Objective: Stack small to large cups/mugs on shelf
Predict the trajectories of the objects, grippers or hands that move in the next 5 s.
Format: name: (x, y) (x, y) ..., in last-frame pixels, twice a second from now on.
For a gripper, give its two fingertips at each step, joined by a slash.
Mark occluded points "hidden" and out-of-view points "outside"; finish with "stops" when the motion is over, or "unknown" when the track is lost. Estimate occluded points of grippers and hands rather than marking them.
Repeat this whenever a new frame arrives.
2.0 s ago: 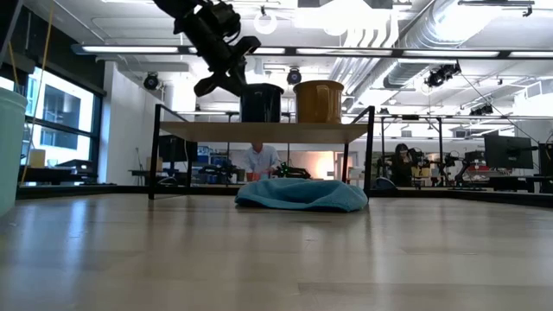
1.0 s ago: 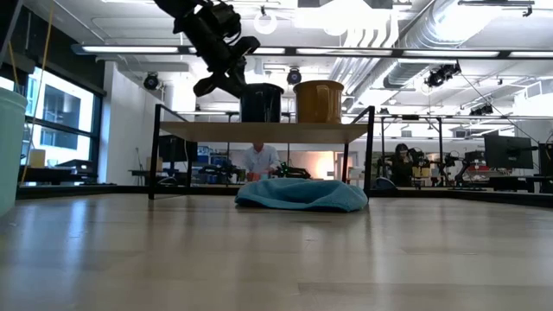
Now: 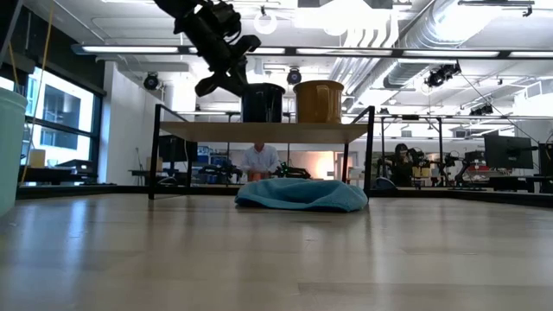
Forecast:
robot's left gripper: (248, 99)/(251, 97) (245, 101)/(248, 99) (244, 102)/(250, 97) (242, 99)/(252, 91) (242, 62)/(250, 53) (220, 11)/outside outside outside outside (1, 57)/outside outside

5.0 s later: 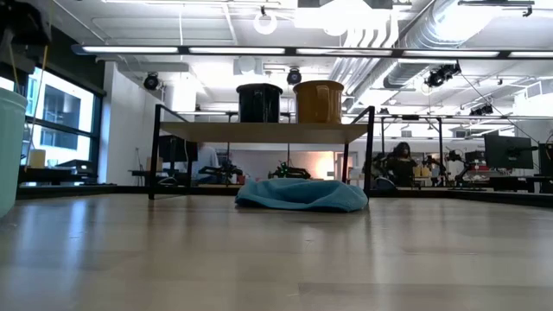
mint green mug: (3, 151) (3, 151) (3, 151) (3, 151) (3, 150) (3, 149) hidden (61, 73) (123, 67) (177, 64) (198, 71)
robot's left gripper: outside outside outside outside outside outside outside (103, 52)/(103, 52) (158, 44)/(158, 44) (185, 54)/(185, 54) (201, 60)/(201, 60)

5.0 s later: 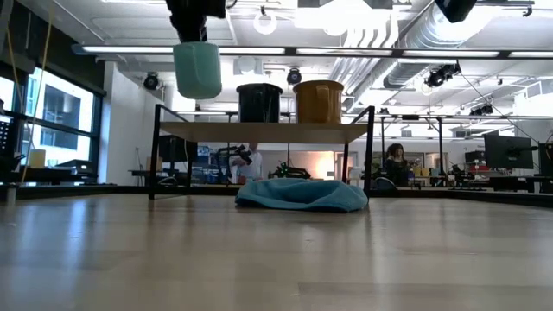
mint green mug: (198, 71) (200, 84) (201, 97) (203, 103) (205, 103) (206, 103) (206, 102) (206, 100) (209, 97) (207, 100) (205, 102)
robot's left gripper: (201, 60)/(201, 60) (202, 78)/(202, 78) (206, 87)/(206, 87) (205, 90)/(205, 90) (209, 92)/(209, 92) (211, 94)/(211, 94) (211, 94)/(211, 94) (212, 88)/(212, 88) (214, 85)/(214, 85) (207, 93)/(207, 93) (207, 93)/(207, 93)

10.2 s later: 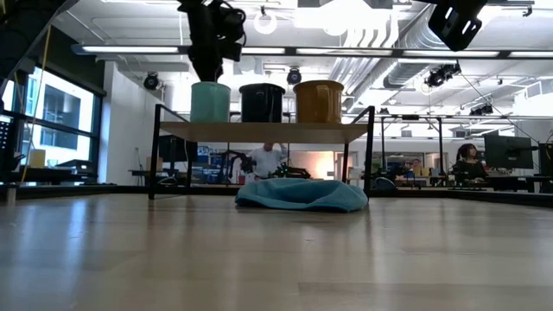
robot's left gripper: (215, 100)/(213, 98) (215, 100)/(213, 98) (217, 98)/(216, 97) (218, 98)/(217, 97) (216, 97)/(214, 96) (218, 91)/(216, 90) (219, 60)/(218, 60) (220, 6)/(221, 3) (210, 81)/(214, 80) (218, 77)/(223, 76) (235, 65)/(239, 63)

